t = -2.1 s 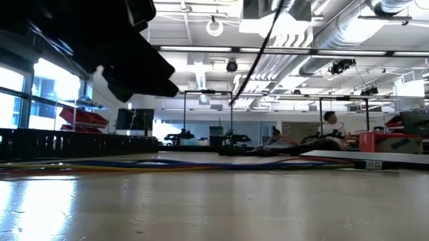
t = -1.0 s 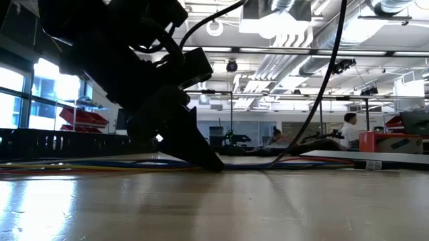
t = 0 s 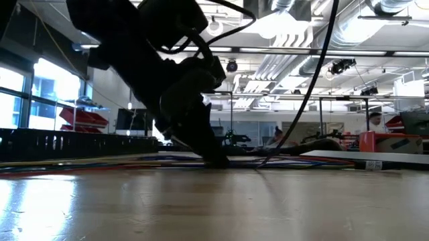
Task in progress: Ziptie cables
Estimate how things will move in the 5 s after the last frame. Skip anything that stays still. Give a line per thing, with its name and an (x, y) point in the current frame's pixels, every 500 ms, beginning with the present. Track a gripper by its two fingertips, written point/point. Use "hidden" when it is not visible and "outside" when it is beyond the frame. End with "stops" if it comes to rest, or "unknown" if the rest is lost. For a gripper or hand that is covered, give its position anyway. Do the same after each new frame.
black zip tie: (312, 86) (306, 91) (297, 94) (287, 90) (339, 95) (313, 111) (287, 126) (261, 142) (263, 135) (271, 137) (263, 141)
bundle of multicoloured cables: (192, 163) (196, 159) (198, 161) (198, 163) (200, 163) (204, 163) (207, 163) (211, 163) stops
robot's left gripper: (227, 163)/(227, 163) (237, 149)/(237, 149) (232, 151)/(236, 151) (222, 178)/(230, 183) (220, 190)/(220, 190) (235, 154)/(235, 154) (247, 148)/(247, 148) (238, 128)/(241, 128) (259, 100)/(265, 96) (269, 101)/(275, 98) (275, 91)/(275, 91)
robot's right gripper: outside outside outside outside outside outside (270, 11)/(270, 11) (261, 71)/(261, 71) (255, 63)/(255, 63) (253, 66)/(253, 66) (255, 72)/(255, 72)

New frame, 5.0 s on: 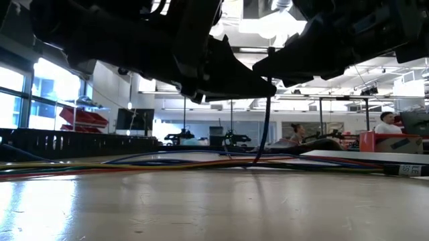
black zip tie: (263, 141) (265, 140) (270, 131) (278, 130) (276, 127) (273, 123) (272, 122) (269, 124) (267, 126) stops
robot's left gripper: (275, 91)/(275, 91) (273, 97)/(273, 97) (275, 95)/(277, 93) (274, 94)/(283, 85) (270, 95)/(279, 90) (248, 74)/(256, 70) (275, 71)/(284, 62) (282, 67)/(285, 63) (282, 63)/(282, 63) stops
robot's right gripper: (255, 72)/(255, 72) (268, 81)/(258, 89) (275, 52)/(262, 66) (273, 52)/(263, 62) (279, 50)/(268, 60) (282, 41)/(282, 42) (280, 39)/(280, 39) (279, 40)/(279, 40) (295, 43)/(295, 43) outside (271, 22)/(271, 22)

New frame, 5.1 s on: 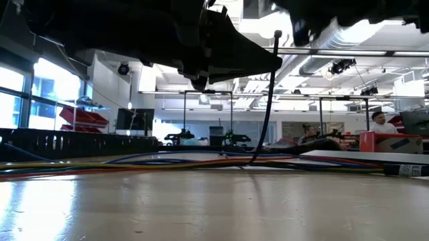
black zip tie: (265, 126) (268, 131) (265, 166) (265, 167) (264, 169) (269, 160) (271, 143) (275, 141) (274, 143) (271, 144) (269, 146)
robot's left gripper: (281, 65)/(281, 65) (281, 65)/(281, 65) (281, 65)/(281, 65) (274, 91)/(274, 91) (242, 109)/(242, 109) (246, 109)/(247, 109) (269, 116)/(278, 114) (291, 103)/(297, 101) (292, 106)/(292, 106) stops
robot's right gripper: outside (266, 35)/(266, 35) (272, 54)/(272, 54) (326, 118)/(298, 113) (291, 195)/(251, 171) (268, 175)/(267, 175) (275, 65)/(275, 65) (265, 69)/(265, 69) (268, 85)/(267, 86) (297, 53)/(283, 65) (274, 68)/(274, 68)

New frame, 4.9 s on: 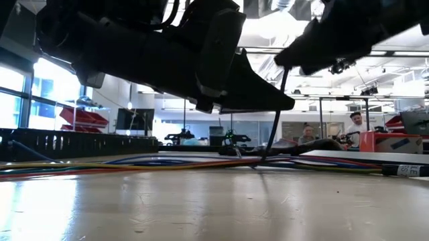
black zip tie: (269, 145) (268, 147) (264, 151) (260, 153) (258, 154) (242, 140) (224, 128) (216, 127) (214, 125) (214, 122) (212, 120)
robot's left gripper: (293, 104)/(293, 104) (294, 103)/(294, 103) (289, 119)/(289, 119) (287, 122)/(287, 122) (285, 127)/(285, 127) (257, 134)/(257, 134) (232, 112)/(232, 112) (220, 102)/(220, 102) stops
robot's right gripper: (276, 62)/(275, 62) (268, 46)/(268, 47) (245, 123)/(249, 127) (228, 152)/(232, 159) (229, 156)/(229, 156) (237, 145)/(237, 145) (230, 130)/(230, 130) (219, 126)/(219, 126) (214, 123)/(214, 123) (207, 115)/(207, 115) (208, 118)/(208, 118)

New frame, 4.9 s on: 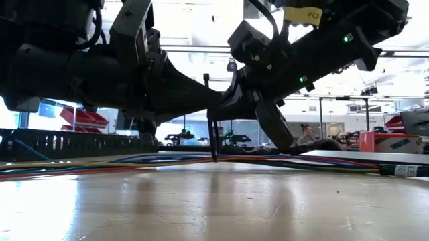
black zip tie: (212, 120) (212, 118) (212, 115) (212, 117) (212, 118) (212, 115) (212, 115) (214, 117) (215, 119) (217, 117) (220, 125)
robot's left gripper: (221, 102)/(221, 102) (221, 102)/(221, 102) (222, 101)/(222, 101) (223, 100)/(223, 100) (223, 99)/(223, 99) (223, 100)/(223, 100) (226, 101)/(226, 101) (227, 108)/(227, 108) (226, 110)/(226, 110) (230, 103)/(230, 103) (249, 140)/(249, 140)
robot's right gripper: (208, 117)/(208, 117) (208, 117)/(208, 117) (205, 110)/(205, 110) (209, 118)/(209, 118) (207, 115)/(207, 115) (204, 106)/(204, 106) (206, 99)/(206, 99) (206, 94)/(206, 94) (220, 131)/(216, 117) (245, 108)/(242, 110) (253, 97)/(256, 109)

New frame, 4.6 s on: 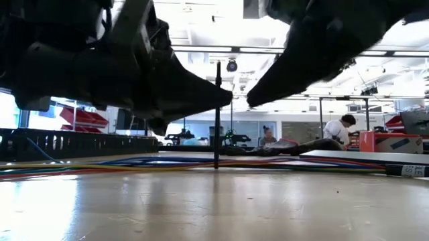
black zip tie: (217, 116) (221, 127) (224, 137) (223, 138) (221, 136) (219, 135) stops
robot's left gripper: (232, 102)/(232, 102) (250, 144)/(250, 144) (251, 142)/(251, 142) (253, 137)/(253, 137) (256, 135)/(257, 134) (235, 125)/(237, 125) (226, 150)/(225, 150) (234, 88)/(232, 89) (261, 119)/(255, 130) (256, 117)/(254, 120) (254, 115)/(253, 116)
robot's right gripper: (250, 100)/(248, 104) (251, 106)/(256, 118) (242, 122)/(251, 131) (244, 124)/(246, 126) (245, 120)/(245, 120) (250, 123)/(250, 123) (248, 122)/(248, 122) (251, 124)/(251, 124) (250, 123)/(250, 123) (254, 127)/(254, 127) (255, 127)/(255, 127)

